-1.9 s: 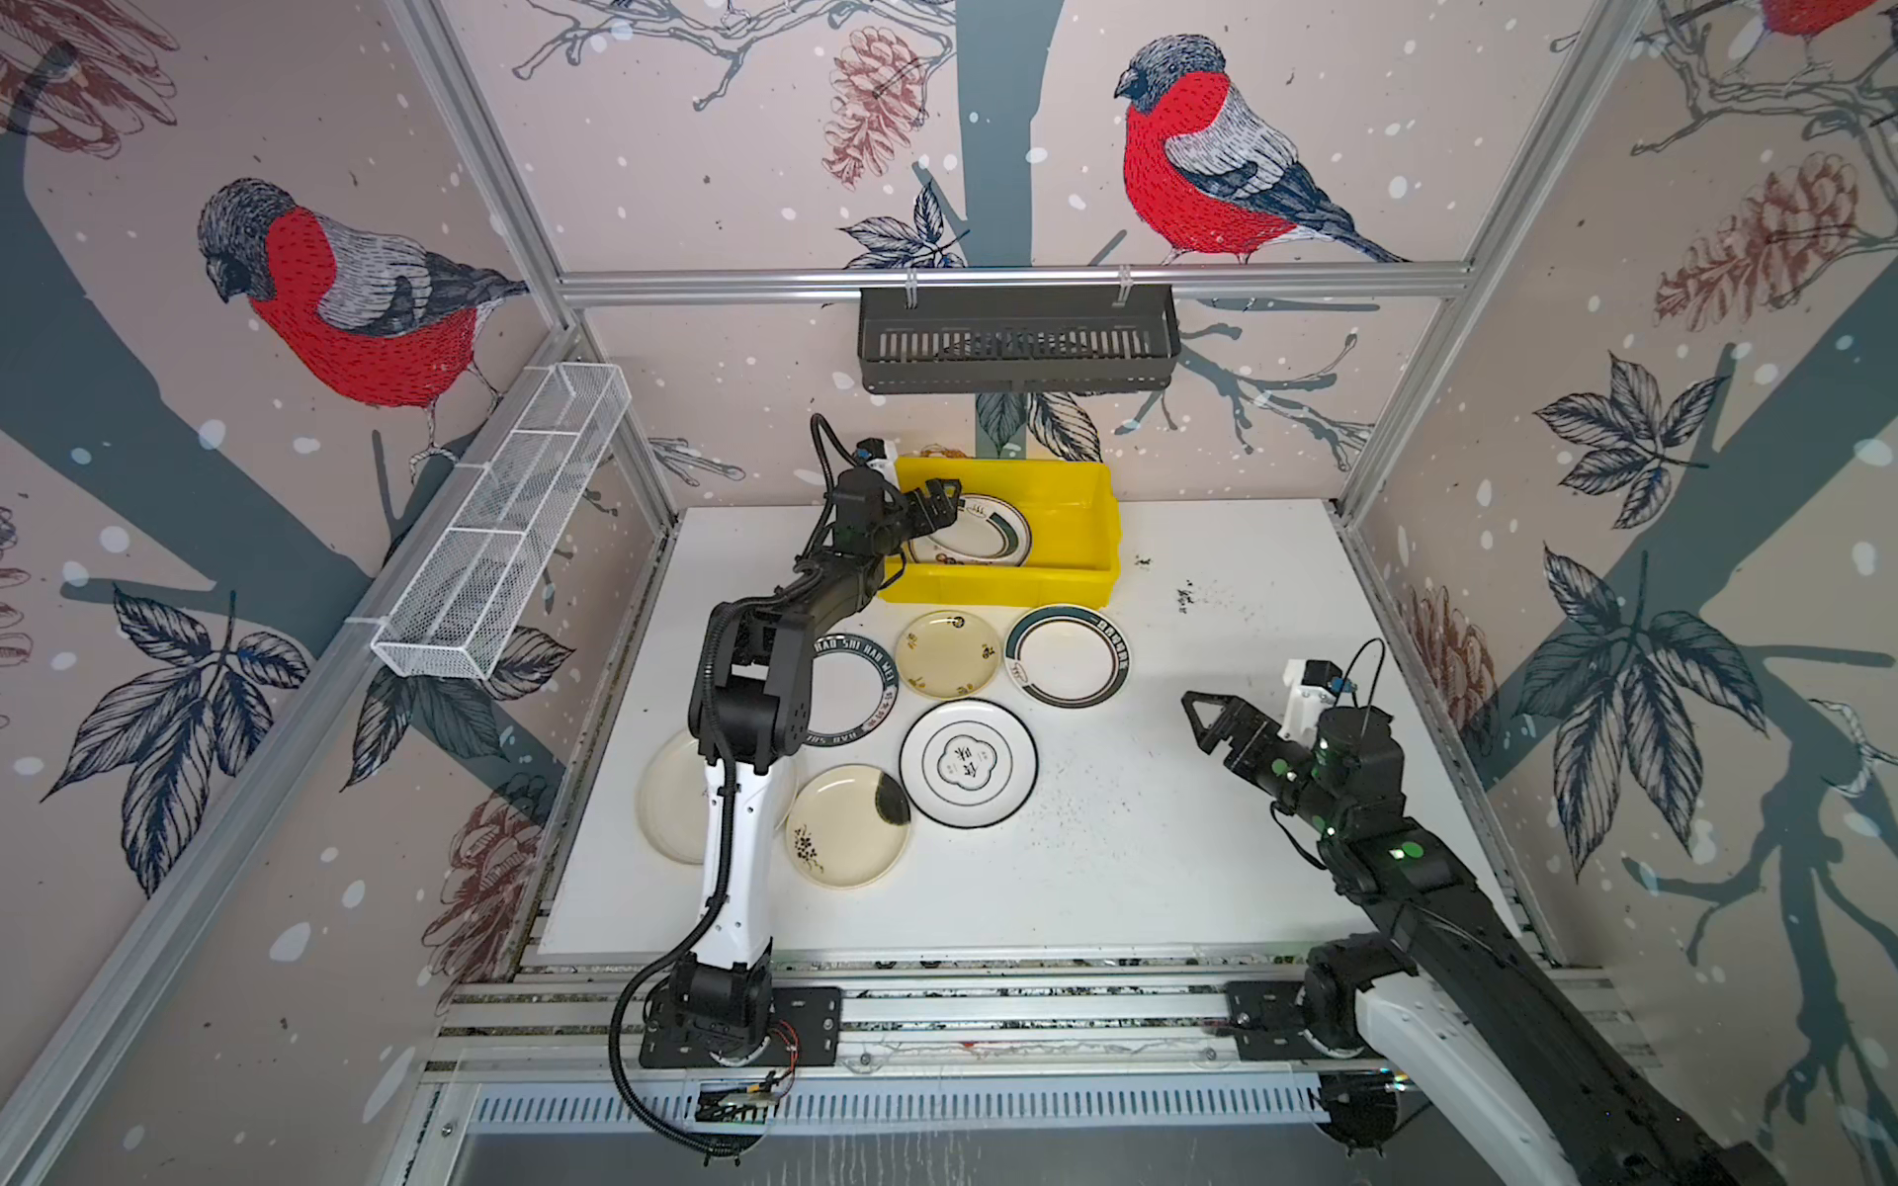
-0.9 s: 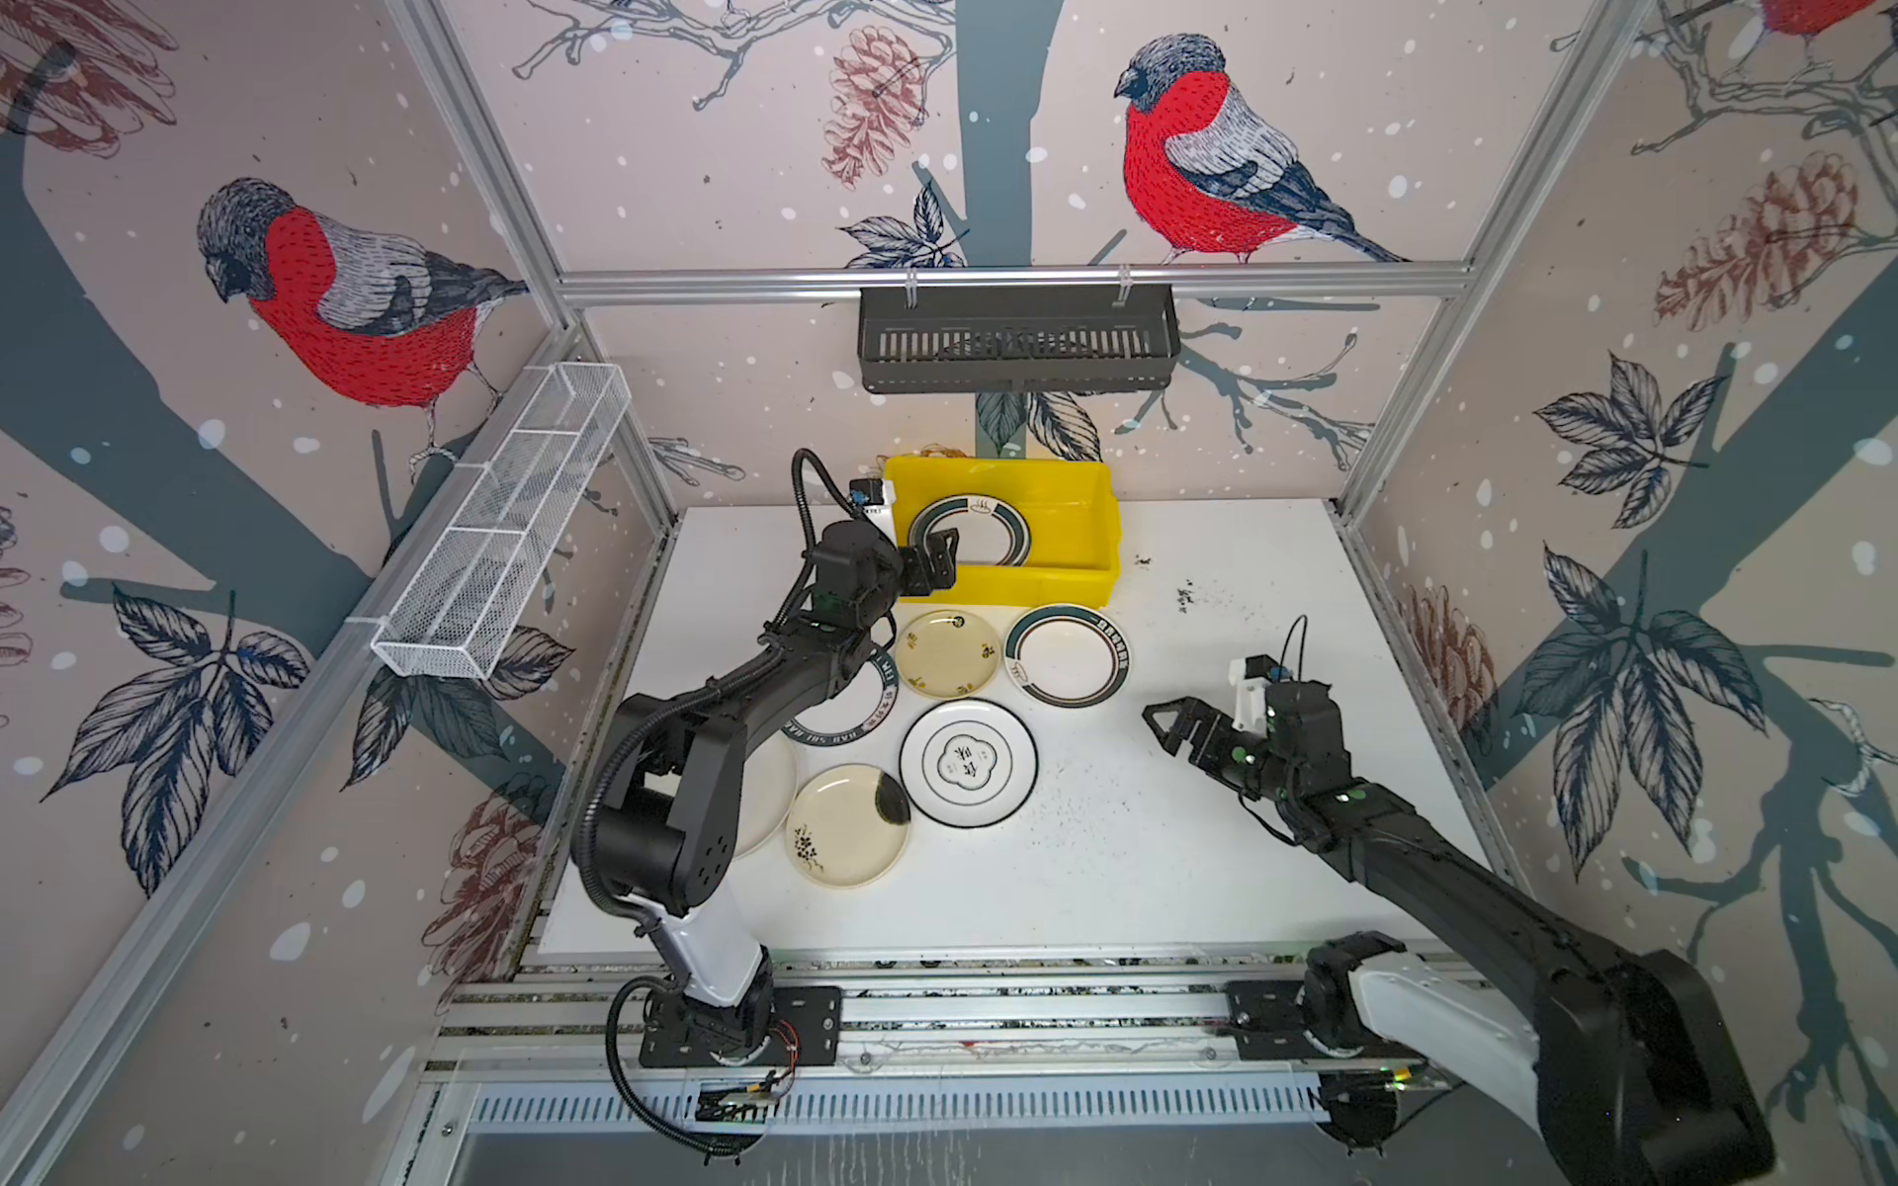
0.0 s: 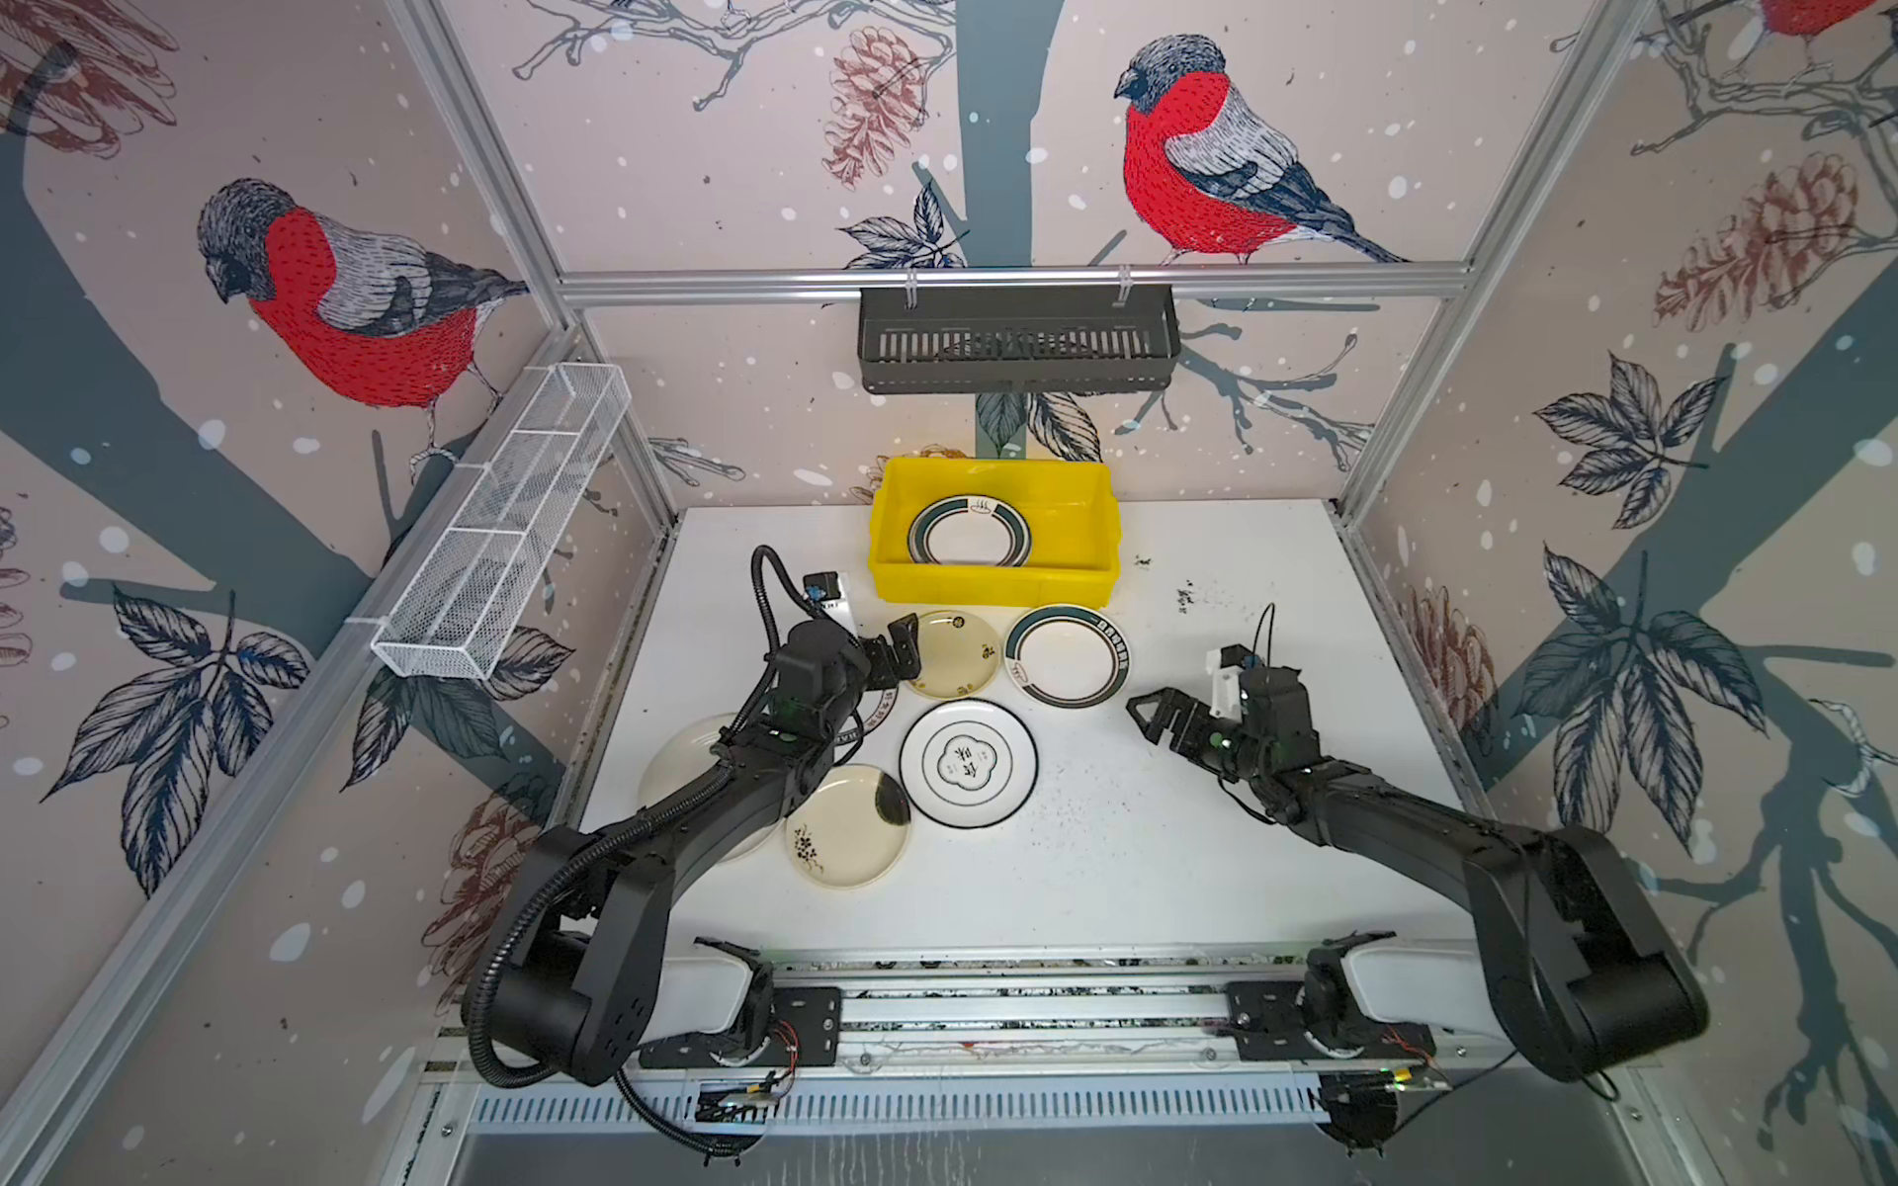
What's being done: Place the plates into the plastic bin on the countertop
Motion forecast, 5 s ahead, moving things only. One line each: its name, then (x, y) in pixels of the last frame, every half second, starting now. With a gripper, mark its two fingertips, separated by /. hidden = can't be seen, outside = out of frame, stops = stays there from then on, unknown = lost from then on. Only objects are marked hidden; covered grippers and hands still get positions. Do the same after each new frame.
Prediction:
white plate with dark green rim: (1068, 655) (1068, 655) (1068, 655) (1068, 655) (1068, 655) (1068, 655) (1068, 655) (1090, 669) (1126, 676) (1138, 676) (1088, 674)
robot's left gripper: (849, 626)/(914, 618) (839, 680)/(904, 667) (846, 700)/(910, 693) (860, 691)/(922, 687) (859, 691)/(921, 687) (861, 695)/(922, 691) (861, 697)/(922, 694) (865, 697)/(925, 694) (882, 702)/(938, 701) (885, 703)/(940, 702) (901, 705)/(952, 704)
robot's right gripper: (1129, 704)/(1176, 729) (1133, 701)/(1181, 722) (1118, 701)/(1163, 724) (1104, 696)/(1142, 721) (1095, 683)/(1122, 706) (1098, 680)/(1109, 691) (1115, 683)/(1116, 685) (1136, 703)/(1138, 705) (1177, 703)/(1180, 706) (1199, 709)/(1202, 711) (1152, 696)/(1155, 698)

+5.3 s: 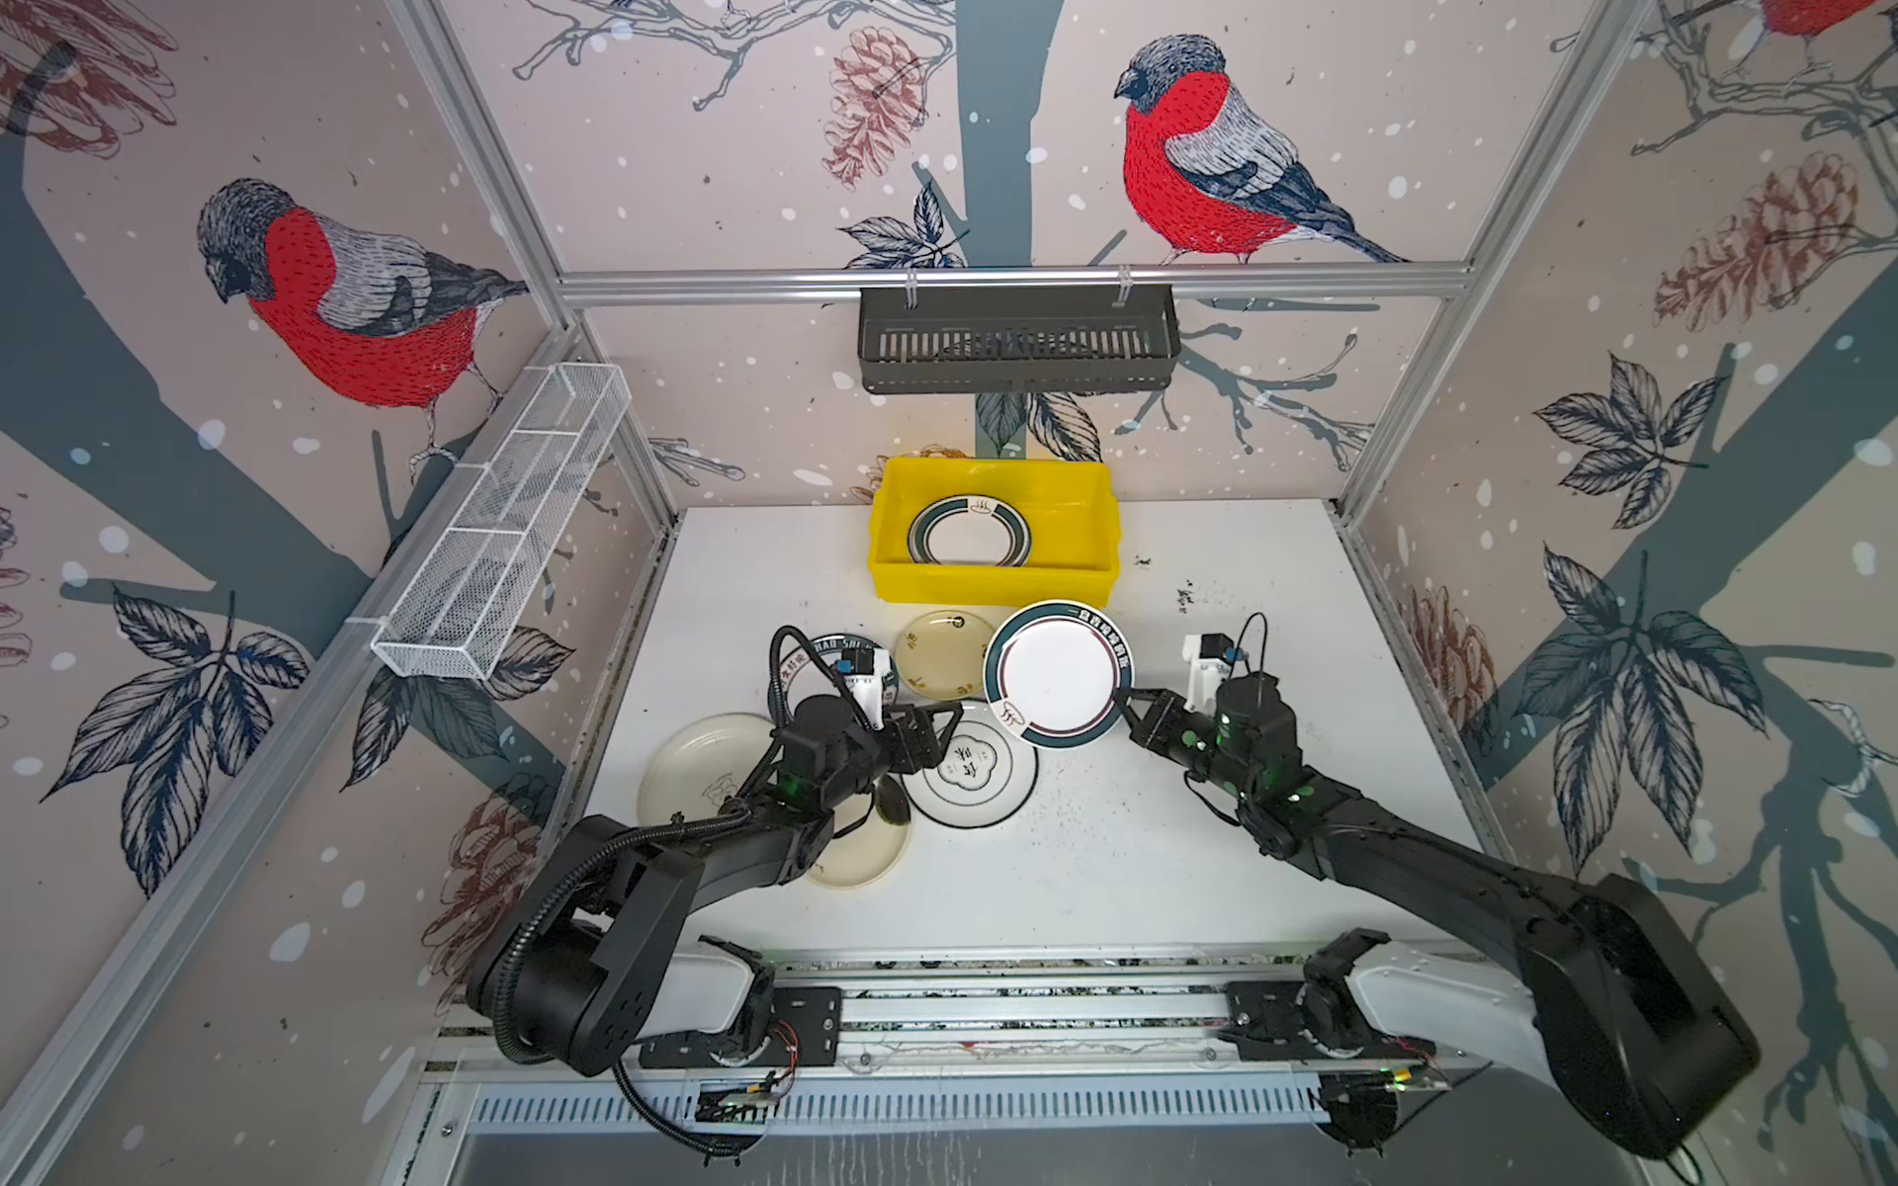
white plate with dark green rim: (1059, 673) (1017, 682) (1008, 679) (1011, 688) (1002, 694) (982, 626) (961, 557) (937, 492) (956, 488) (961, 503) (961, 525)
robot's left gripper: (916, 708)/(961, 709) (944, 710)/(970, 712) (954, 704)/(957, 704) (956, 704)/(959, 704) (950, 707)/(953, 707) (940, 675)/(944, 675) (911, 585)/(914, 584) (897, 513)/(900, 512) (917, 504)/(920, 503) (922, 514)/(925, 514) (918, 515)/(936, 511)
robot's right gripper: (1115, 693)/(1117, 694) (1074, 698)/(1076, 700) (1062, 700)/(1065, 701) (1043, 691)/(1074, 703) (1056, 675)/(1101, 690) (1089, 675)/(1142, 684) (1122, 670)/(1175, 680) (1143, 685)/(1195, 693) (1149, 693)/(1198, 694) stops

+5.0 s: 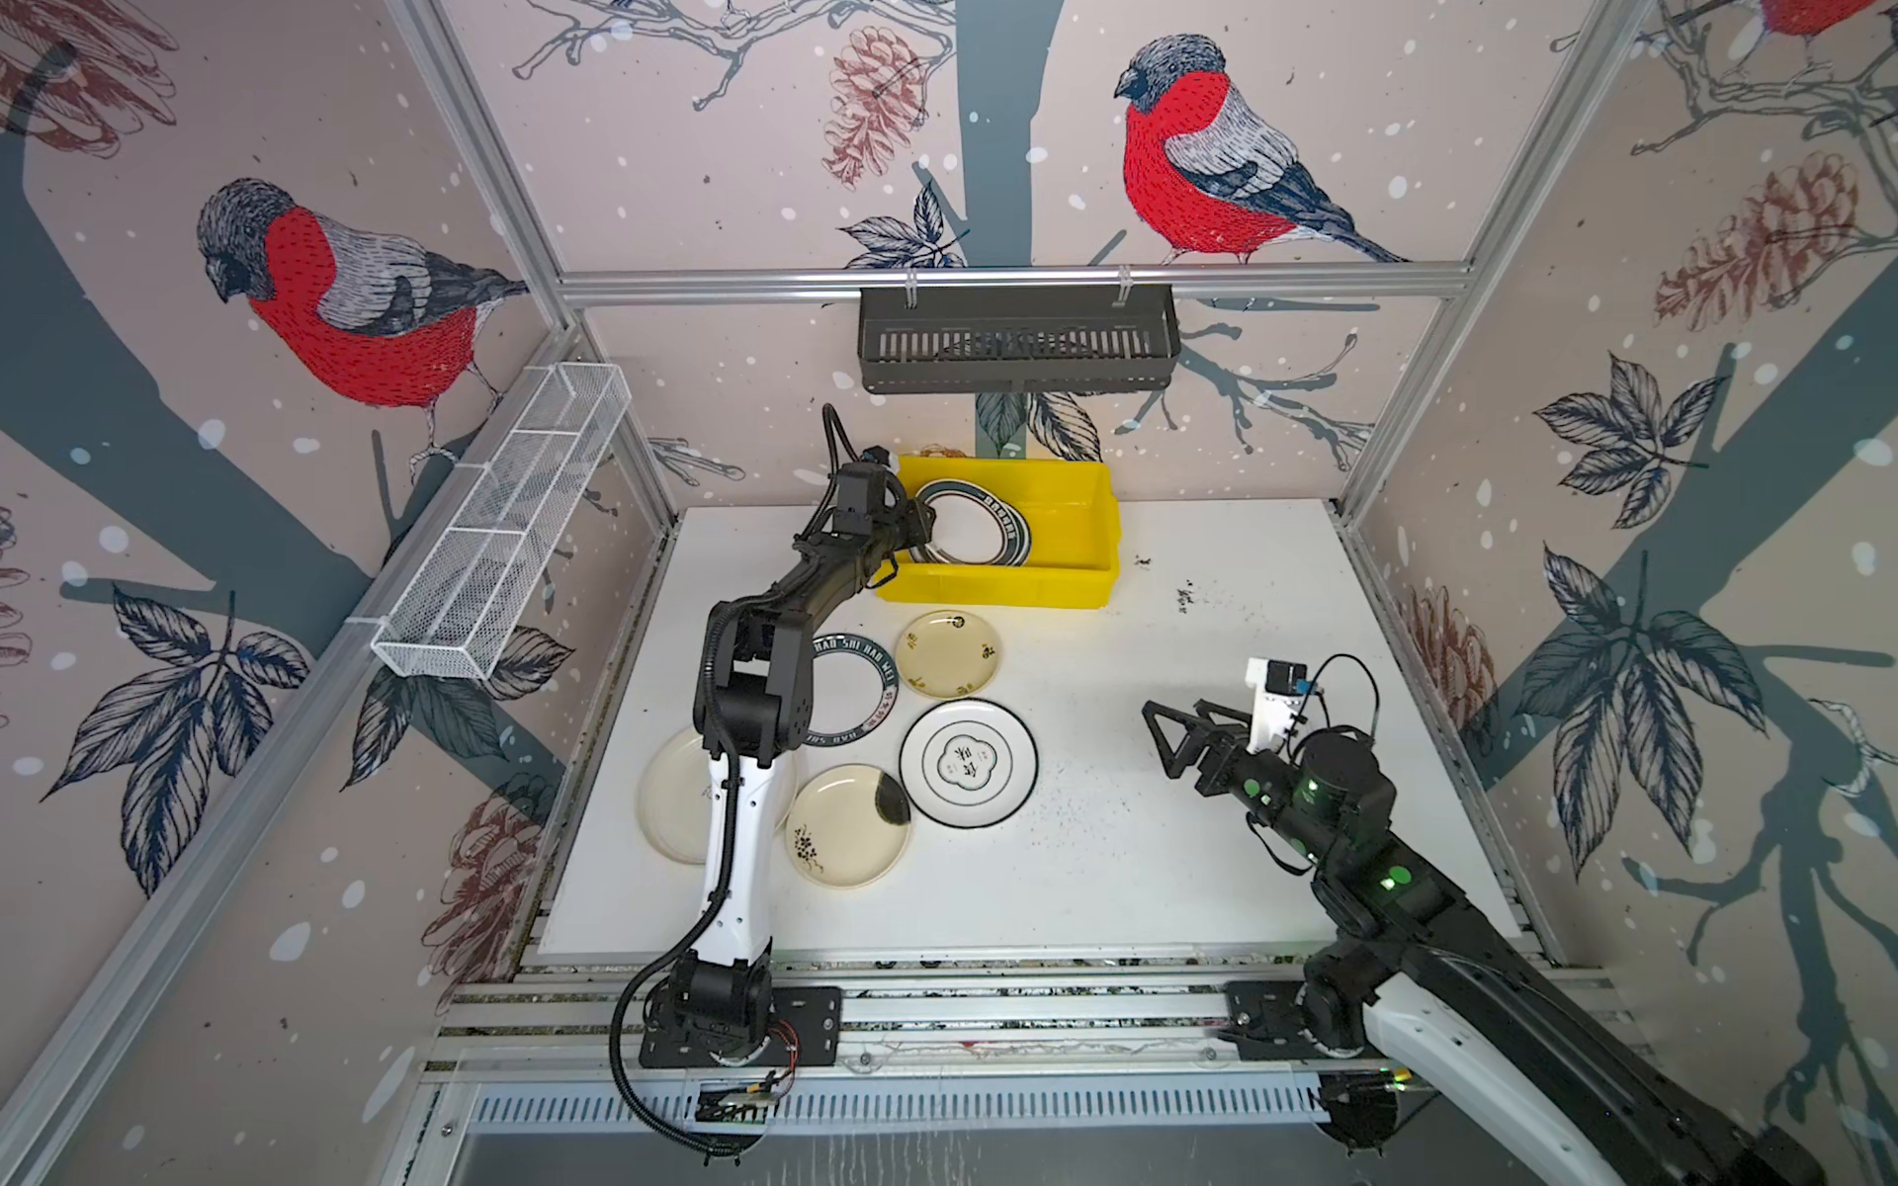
robot's left gripper: (918, 515)/(936, 511) (900, 502)/(951, 491) (912, 496)/(967, 488) (917, 543)/(974, 536) (911, 599)/(978, 603) (894, 678)/(963, 683) (890, 722)/(955, 727) stops
robot's right gripper: (1147, 706)/(1197, 705) (1148, 708)/(1198, 709) (1164, 700)/(1213, 711) (1155, 714)/(1203, 729) (1081, 726)/(1132, 735) (1050, 754)/(1101, 762) (1034, 749)/(1087, 758) (1020, 736)/(1074, 743) (1029, 751)/(1053, 754) (1020, 759)/(1041, 761) (1023, 760)/(1035, 761)

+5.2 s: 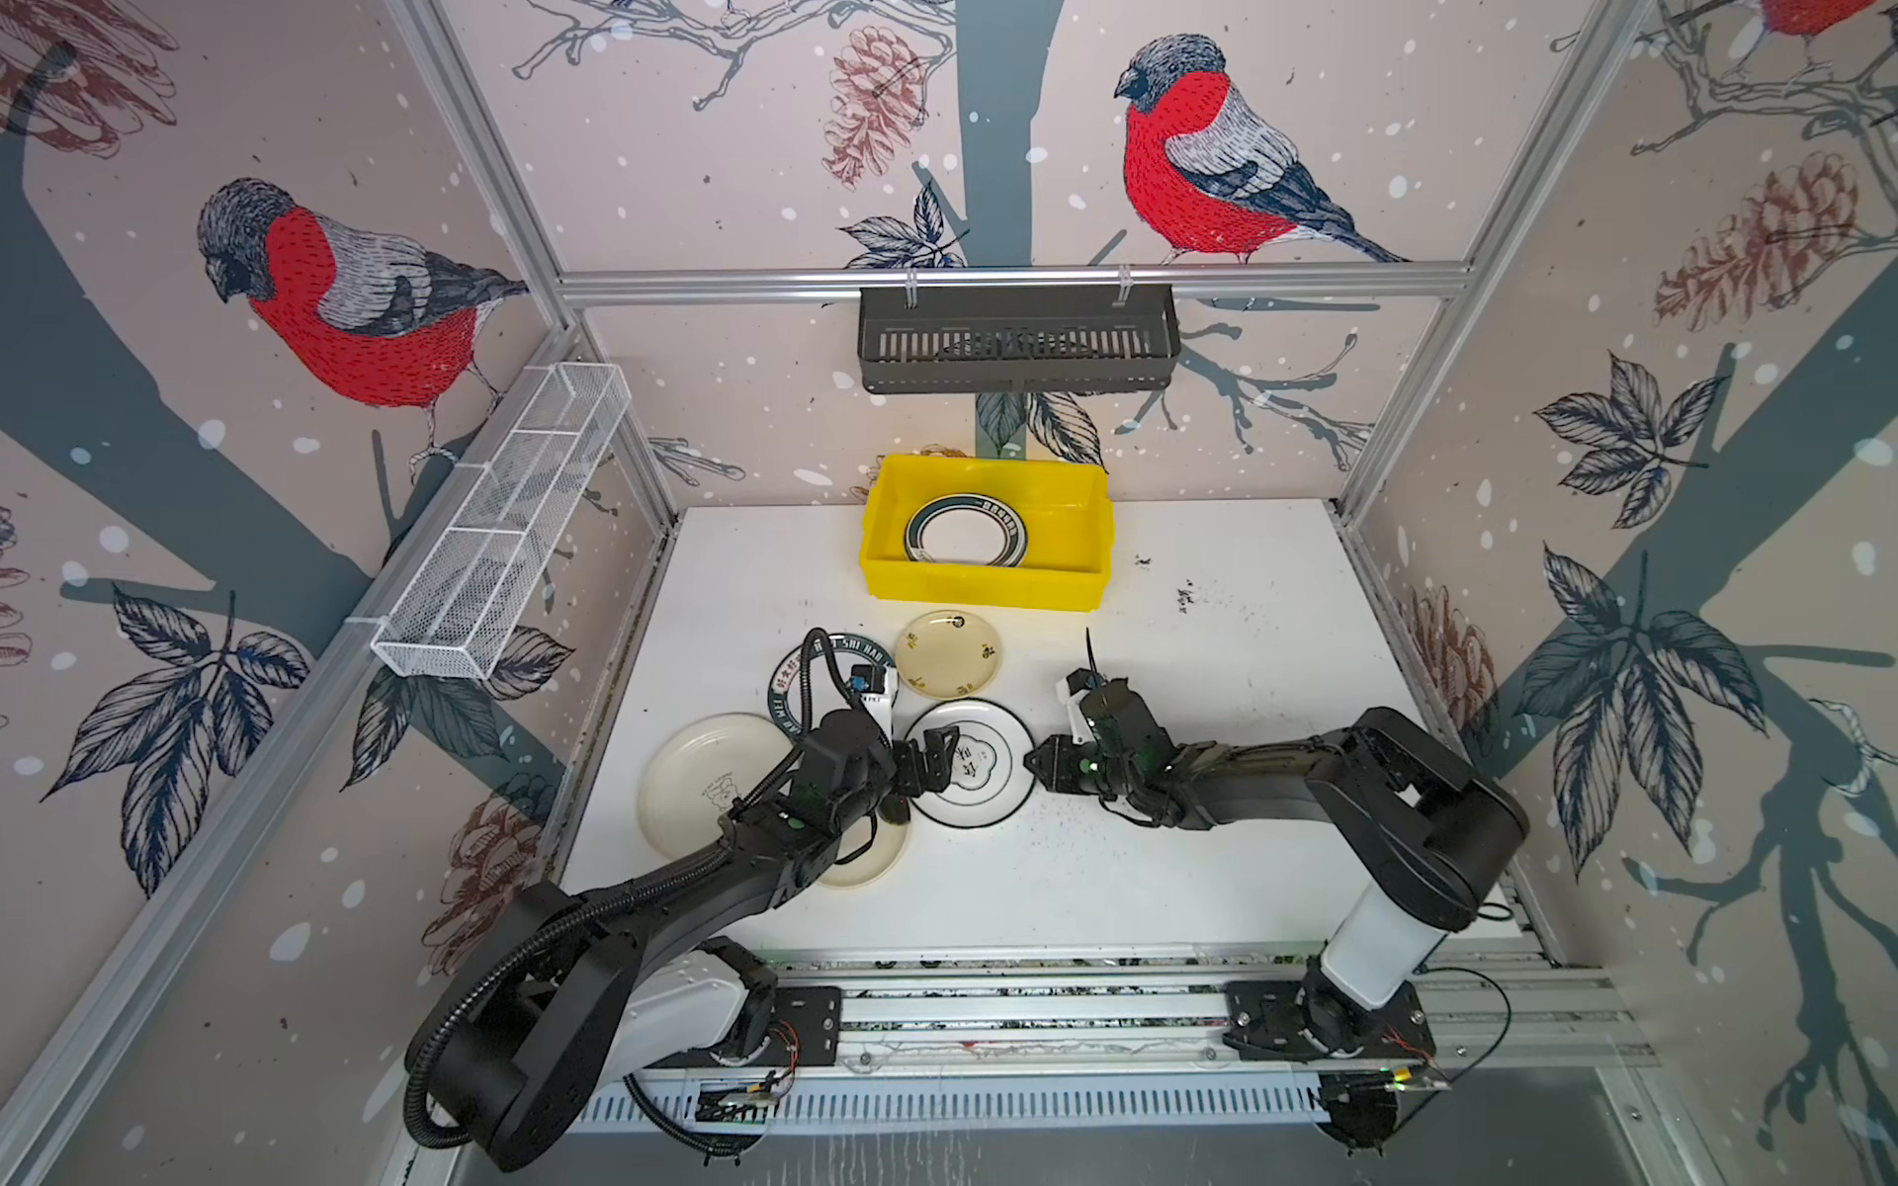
white plate with thin black rings: (967, 762) (967, 762) (977, 762) (998, 747) (1033, 710) (1043, 652) (1023, 575) (1004, 558) (985, 541) (970, 528) (970, 528)
robot's right gripper: (1023, 761)/(1035, 763) (1028, 760)/(1035, 760) (1036, 750)/(1039, 750) (1056, 737)/(1059, 738) (1094, 701)/(1098, 701) (1111, 652)/(1114, 653) (1083, 569)/(1086, 571) (1048, 498)/(1051, 500) (1016, 502)/(1019, 504) (997, 496)/(1021, 509) (1010, 480)/(1038, 492)

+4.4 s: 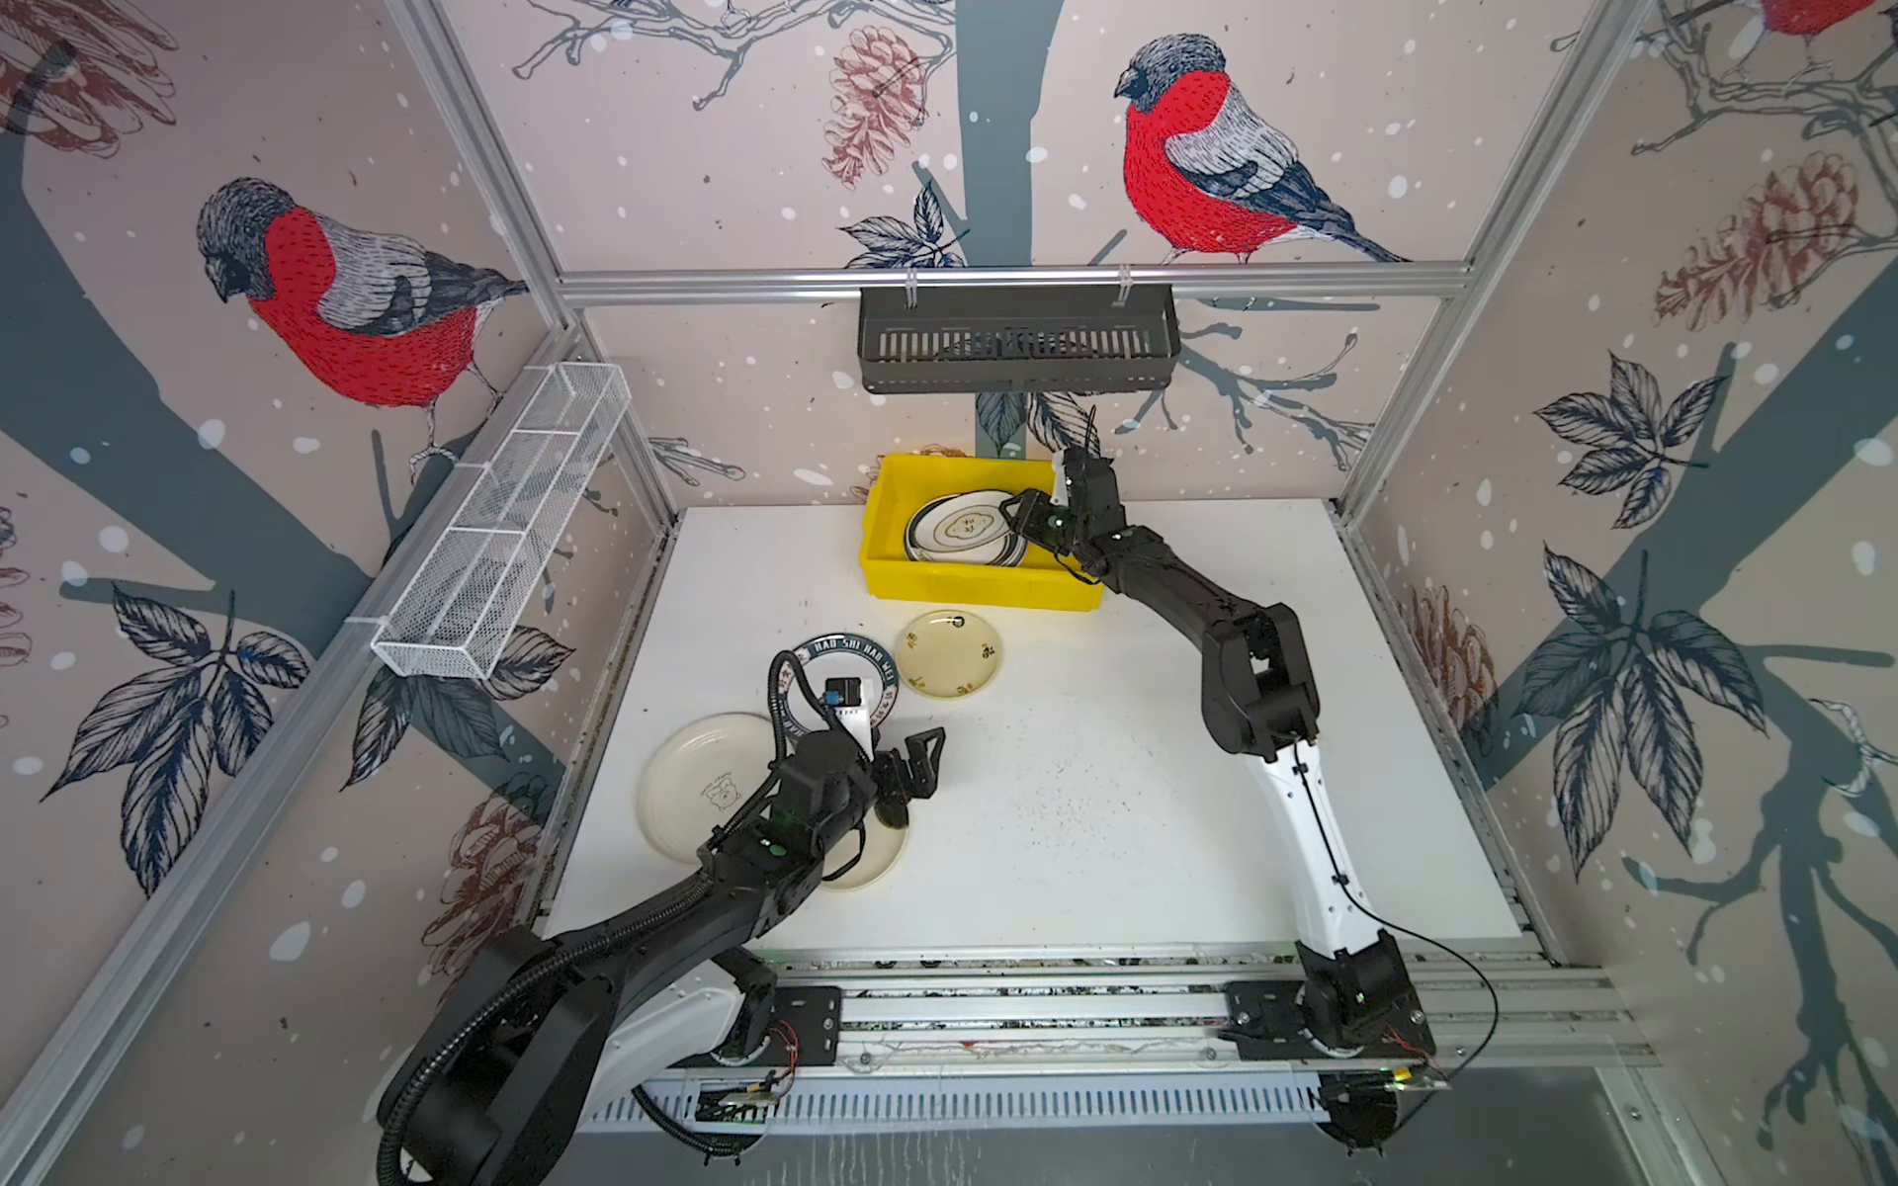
robot's left gripper: (880, 732)/(941, 733) (871, 729)/(934, 728) (859, 722)/(924, 721) (833, 729)/(899, 722) (838, 733)/(902, 727) (841, 734)/(906, 725) (849, 716)/(913, 705) (882, 693)/(941, 679) (883, 690)/(943, 676) (869, 699)/(931, 688) (858, 700)/(922, 689)
robot's right gripper: (998, 503)/(1018, 515) (1008, 477)/(1034, 490) (1025, 482)/(1065, 492) (1085, 547)/(1142, 568) (1125, 616)/(1181, 641) (1104, 650)/(1163, 660) (1091, 665)/(1155, 660) (1067, 691)/(1124, 689) (1019, 677)/(1058, 684) (994, 664)/(1020, 668) (990, 660)/(1002, 663)

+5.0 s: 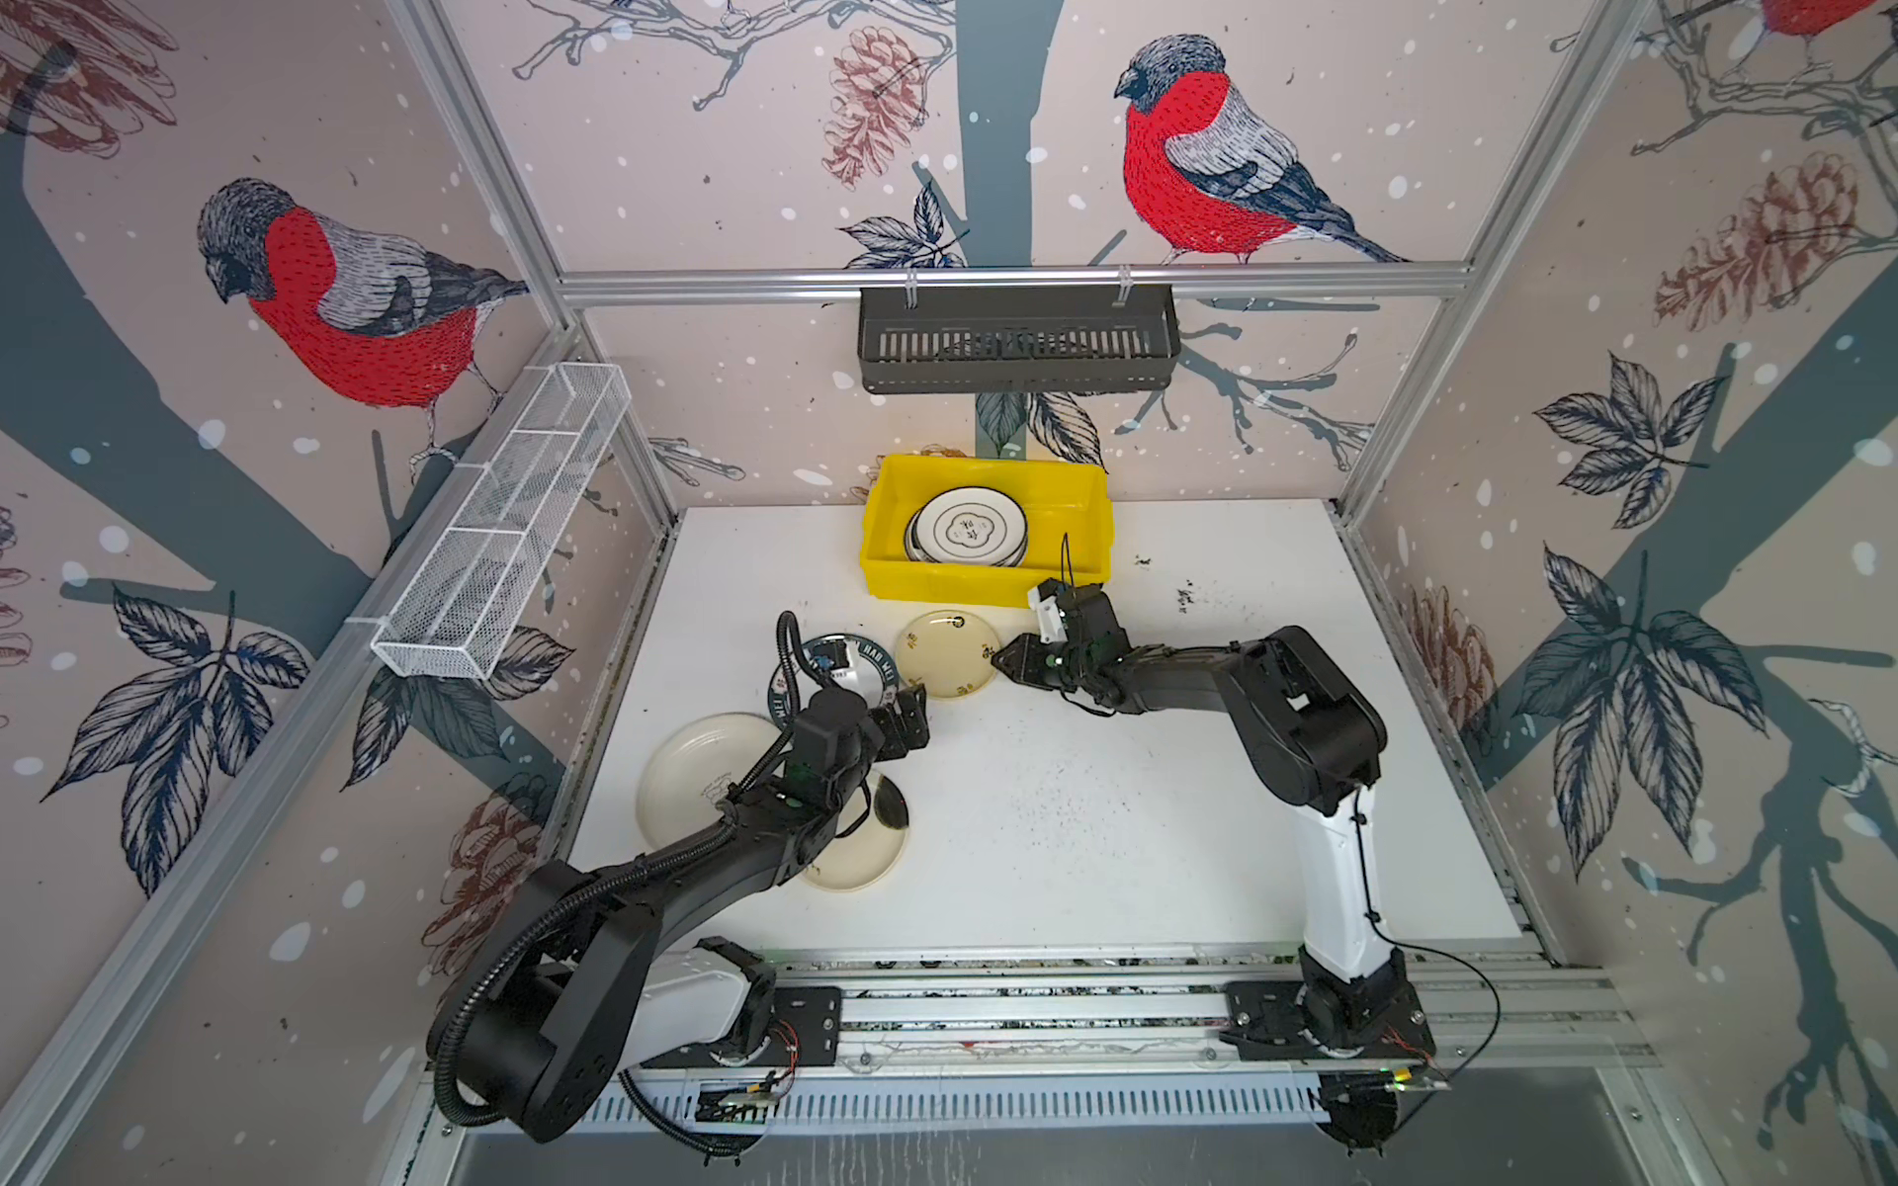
small cream patterned plate: (946, 652) (949, 652) (958, 658) (970, 646) (988, 620) (1002, 546) (1002, 510) (986, 512) (973, 521) stops
robot's right gripper: (990, 660)/(1002, 663) (987, 655)/(994, 656) (1000, 655)/(1003, 656) (1015, 643)/(1019, 644) (1037, 613)/(1041, 613) (1049, 545)/(1053, 547) (1043, 510)/(1046, 512) (1020, 498)/(1024, 500) (1008, 514)/(1015, 516) (994, 497)/(1047, 511) (1047, 514)/(1109, 525)

